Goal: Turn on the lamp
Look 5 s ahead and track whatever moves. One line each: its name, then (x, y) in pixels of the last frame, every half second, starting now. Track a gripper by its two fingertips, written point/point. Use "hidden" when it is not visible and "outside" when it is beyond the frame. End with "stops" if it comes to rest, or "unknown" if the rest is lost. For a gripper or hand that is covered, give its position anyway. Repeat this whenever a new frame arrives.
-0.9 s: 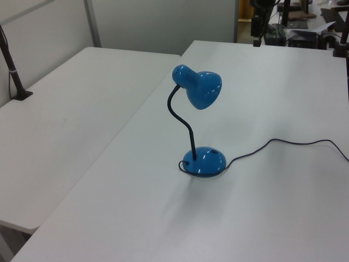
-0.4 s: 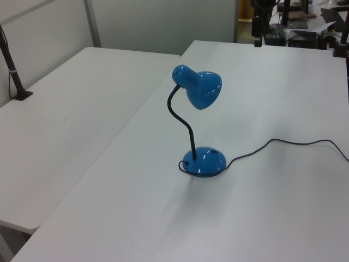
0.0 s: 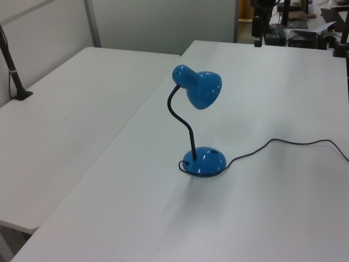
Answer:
gripper: (265, 34)/(258, 46) (264, 40)/(260, 47) (261, 49)/(260, 50) (251, 87)/(251, 87) (238, 127)/(238, 127) (216, 143)/(216, 143) (211, 148)/(211, 148) (211, 146)/(211, 147) (214, 148)/(214, 148) stops

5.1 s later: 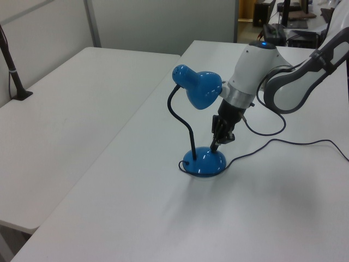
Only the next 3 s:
gripper: (213, 149)/(213, 149) (213, 150)/(213, 150) (213, 150)/(213, 150) (222, 146)/(222, 146) (246, 113)/(246, 114) (258, 72)/(258, 73) (258, 48)/(258, 50)

